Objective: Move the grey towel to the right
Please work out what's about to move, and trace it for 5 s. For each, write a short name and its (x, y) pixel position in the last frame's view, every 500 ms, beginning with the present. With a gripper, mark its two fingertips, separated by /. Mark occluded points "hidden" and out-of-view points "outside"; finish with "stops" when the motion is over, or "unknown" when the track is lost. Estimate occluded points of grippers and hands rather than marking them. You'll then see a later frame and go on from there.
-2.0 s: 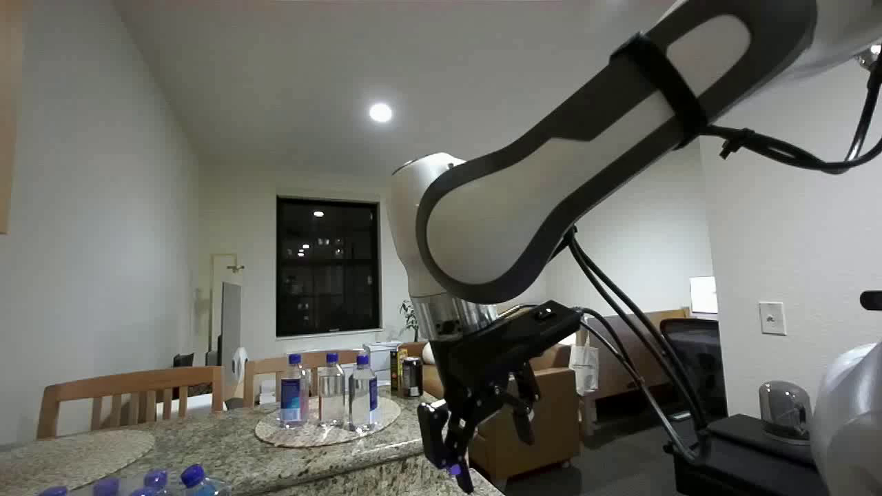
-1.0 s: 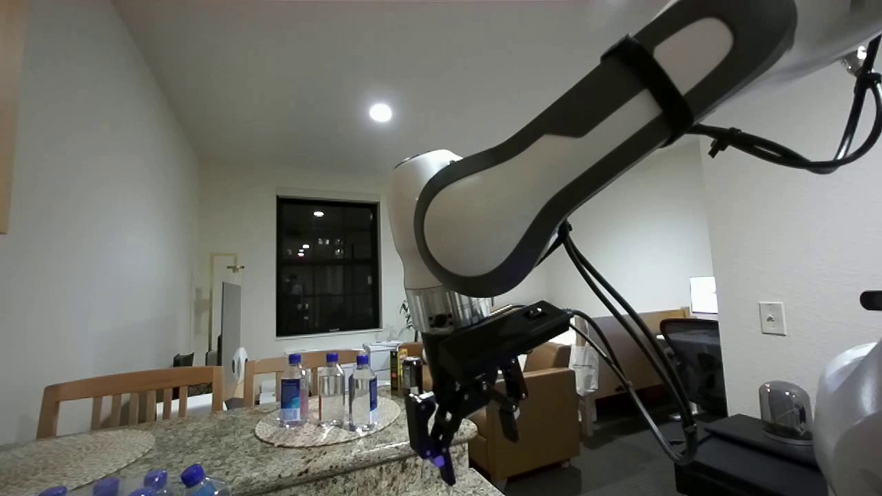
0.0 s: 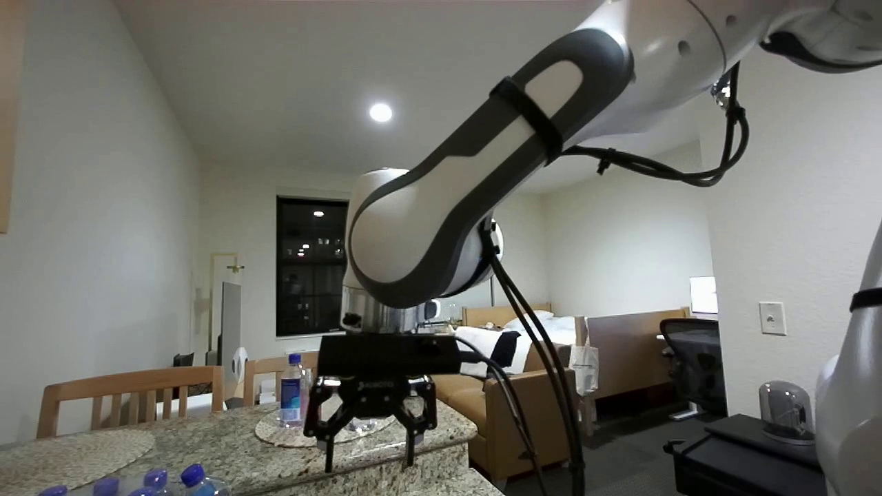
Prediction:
gripper: (407, 461)/(335, 467) (347, 482)/(269, 484) (314, 476)/(237, 477) (313, 480)/(234, 483) outside/(253, 488) outside outside outside outside outside outside

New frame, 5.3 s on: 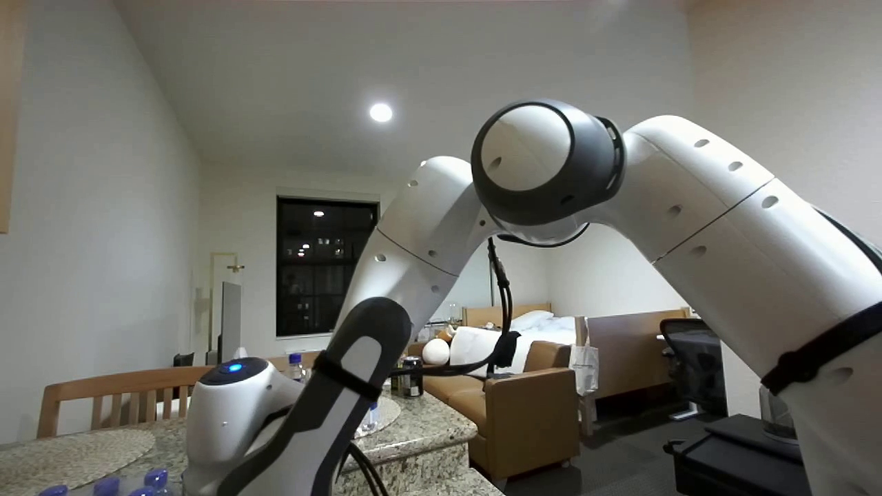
grey towel: hidden hidden hidden hidden (289, 493) (298, 492) (317, 491) (338, 490) (359, 491) (381, 492) (403, 493)

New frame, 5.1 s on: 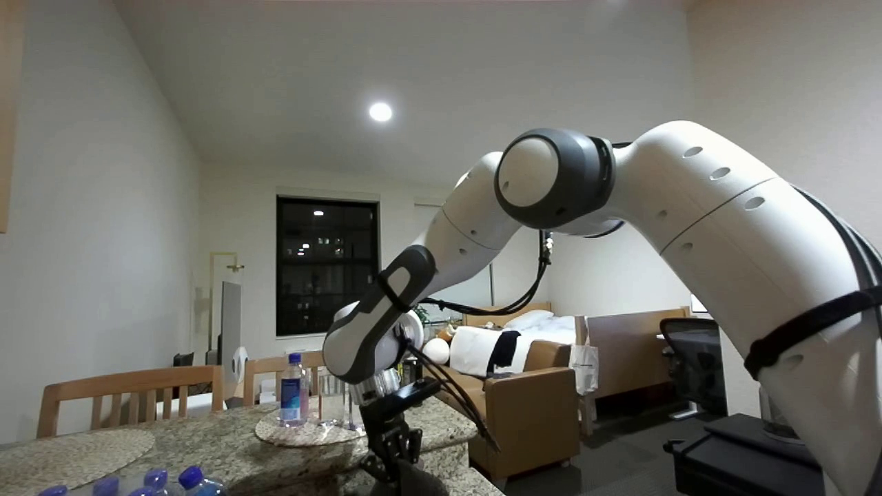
grey towel: (409, 493) (424, 492) (440, 490) (453, 486) (471, 477) (488, 485) (493, 489) (488, 491) (479, 492) (470, 493) (478, 493)
gripper: (410, 494)/outside (424, 485)/(420, 488) (445, 482)/(441, 485) (455, 467)/(451, 470) (470, 449)/(466, 451) (498, 471)/(495, 474) (514, 495)/outside outside outside outside outside

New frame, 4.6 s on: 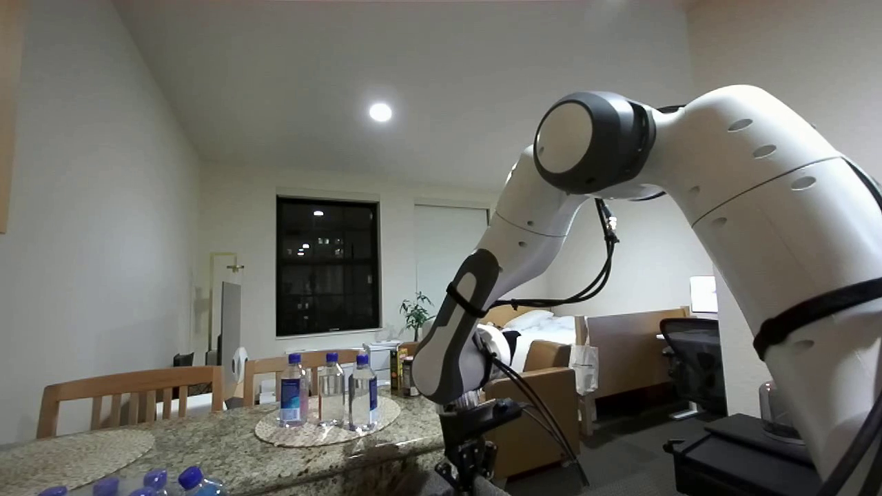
gripper: outside (494, 495)/outside (502, 494)/outside (511, 486)/outside (517, 467)/(482, 488) (513, 450)/(478, 470) (506, 442)/(469, 461) (498, 444)/(459, 461) (506, 449)/(465, 467) (500, 458)/(454, 472) (487, 456)/(440, 468)

